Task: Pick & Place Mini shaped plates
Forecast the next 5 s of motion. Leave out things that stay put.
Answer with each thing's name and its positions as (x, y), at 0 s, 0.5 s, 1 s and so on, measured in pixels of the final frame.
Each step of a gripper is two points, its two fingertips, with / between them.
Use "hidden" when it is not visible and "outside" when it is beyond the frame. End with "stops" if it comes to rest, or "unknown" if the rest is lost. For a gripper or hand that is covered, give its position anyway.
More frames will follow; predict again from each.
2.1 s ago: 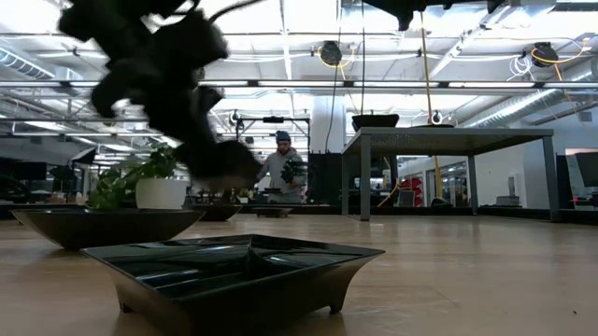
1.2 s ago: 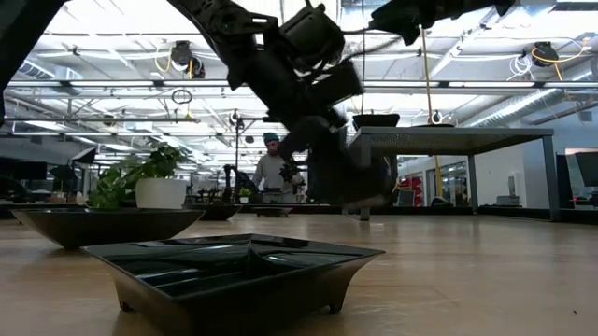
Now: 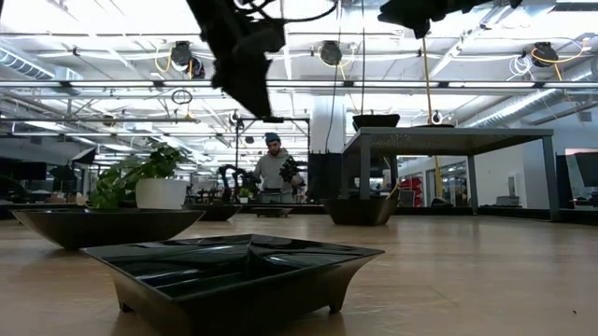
black oval mini plate: (214, 213) (214, 213) (212, 210) (213, 203) (229, 213) (232, 213) (232, 213) (241, 211) (282, 180) (342, 142) (384, 176)
robot's left gripper: (261, 119)/(268, 117) (205, 171)/(210, 172) (212, 205)/(210, 209) (216, 212)/(214, 217) (246, 187)/(245, 190) (227, 216)/(225, 222) (234, 221)/(232, 227) (239, 220)/(238, 220) (283, 182)/(282, 183) (366, 121)/(366, 122) (434, 157)/(434, 157)
robot's right gripper: (382, 12)/(380, 19) (380, 21)/(380, 27) (380, 19)/(380, 27) (380, 19)/(380, 27) (380, 19)/(380, 27) (380, 21)/(380, 28) (380, 21)/(381, 28) (381, 30)/(383, 37) (376, 57)/(379, 65) (385, 5)/(381, 17) (401, 6)/(397, 20)

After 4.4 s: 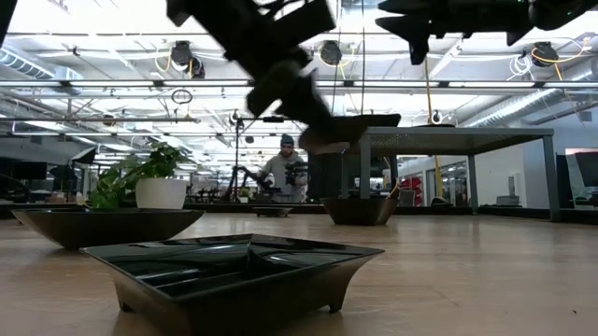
black oval mini plate: (334, 135) (376, 169) (418, 203) (442, 199) (433, 215) (427, 223) stops
black boat-shaped mini plate: (108, 228) (108, 228) (108, 228) (108, 228) (108, 228) (108, 228) (108, 228) (152, 226) (225, 223) (286, 222) (298, 225)
robot's left gripper: (339, 129)/(339, 129) (435, 136)/(435, 136) (424, 185)/(425, 186) (434, 162)/(441, 163) (383, 84)/(393, 74) (240, 111)/(254, 97) (164, 203)/(192, 198) (162, 246)/(195, 250) (229, 208)/(229, 208) (369, 139)/(369, 139) (292, 173)/(292, 172)
robot's right gripper: (381, 6)/(378, 19) (398, 6)/(394, 19) (404, 7)/(399, 20) (404, 7)/(399, 20) (404, 9)/(400, 23) (406, 23)/(401, 36) (405, 37)/(401, 49) (404, 33)/(400, 45) (404, 33)/(400, 45) (405, 33)/(400, 46) (407, 44)/(403, 57)

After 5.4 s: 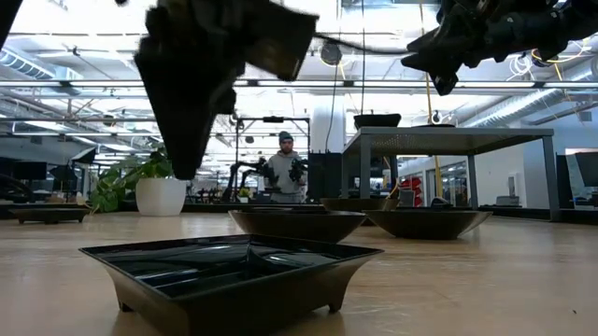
black oval mini plate: (427, 223) (427, 223) (427, 223) (427, 223) (427, 223) (464, 222) (491, 221) stops
black boat-shaped mini plate: (298, 225) (298, 225) (298, 225) (298, 225) (358, 227) (384, 225) (403, 223) stops
robot's left gripper: (182, 177)/(181, 176) (303, 209)/(304, 209) (306, 155)/(307, 154) (198, 180)/(199, 179) (290, 212)/(292, 212) (372, 171)/(375, 168) (272, 113)/(276, 103) (111, 216)/(117, 213) (141, 208)/(175, 189) (186, 215)/(221, 189) (190, 257)/(220, 236)

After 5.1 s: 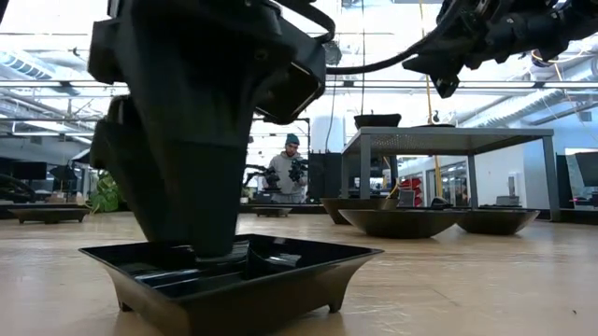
black square footed plate: (232, 282) (227, 280) (371, 222) (447, 158) (497, 102) (525, 78) (492, 127) (501, 225) (505, 247) stops
robot's left gripper: (186, 264)/(214, 244) (232, 254)/(233, 253) (355, 205)/(357, 203) (457, 117)/(459, 114) (468, 105)/(468, 103) (486, 85)/(486, 84) (451, 138)/(451, 137) (427, 165)/(432, 159) (426, 161)/(441, 144) (415, 92)/(434, 61) (230, 63)/(242, 50)
robot's right gripper: (409, 51)/(405, 63) (409, 50)/(404, 62) (409, 51)/(404, 62) (409, 51)/(404, 62) (405, 35)/(400, 46) (405, 33)/(400, 44) (405, 35)/(400, 46) (408, 48)/(403, 59) (412, 41)/(407, 53) (416, 34)/(411, 46) (415, 33)/(410, 45)

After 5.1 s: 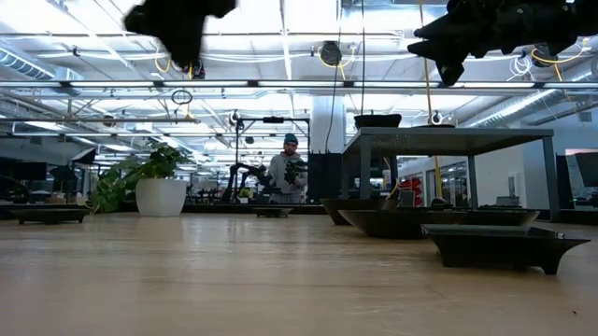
black rectangular footed plate: (50, 216) (50, 216) (50, 216) (50, 216) (124, 196) (231, 180) (297, 196) (299, 215) (301, 220) stops
robot's left gripper: (187, 75)/(197, 69) (82, 145)/(89, 149) (43, 213)/(54, 220) (71, 217)/(79, 223) (95, 213)/(96, 214) (297, 113)/(297, 113) (302, 184)/(303, 184) (301, 196)/(306, 196) (315, 115)/(324, 101) (297, 33)/(305, 16) (293, 41)/(302, 27)
robot's right gripper: (415, 33)/(410, 46) (409, 43)/(407, 54) (409, 43)/(407, 54) (406, 51)/(405, 61) (406, 51)/(406, 61) (406, 51)/(406, 61) (406, 51)/(406, 61) (406, 51)/(405, 61) (410, 62)/(410, 73) (499, 131)/(500, 140) (493, 188)/(501, 198)

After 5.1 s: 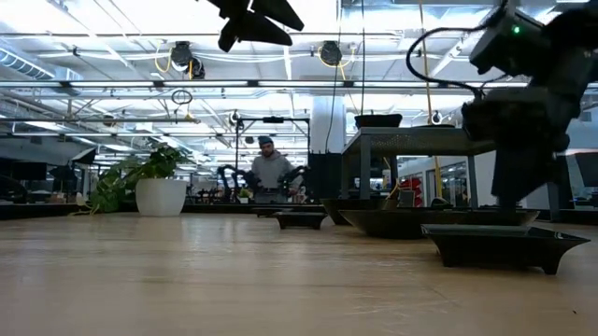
black oval mini plate: (491, 221) (496, 219) (497, 181) (458, 78) (449, 85) (439, 92) (431, 100) (429, 108) (426, 117) (429, 121) (433, 126)
robot's left gripper: (293, 42)/(302, 28) (293, 42)/(302, 28) (293, 42)/(302, 28) (293, 42)/(302, 29) (289, 52)/(298, 42) (286, 60)/(294, 53) stops
robot's right gripper: (492, 193)/(500, 204) (489, 215)/(494, 226) (496, 213)/(497, 214) (431, 67)/(431, 67) (405, 59)/(405, 60) (431, 76)/(431, 76) (452, 97)/(452, 97) (447, 112)/(447, 112) (446, 112)/(446, 112) (443, 111)/(448, 114) (397, 60)/(400, 67)

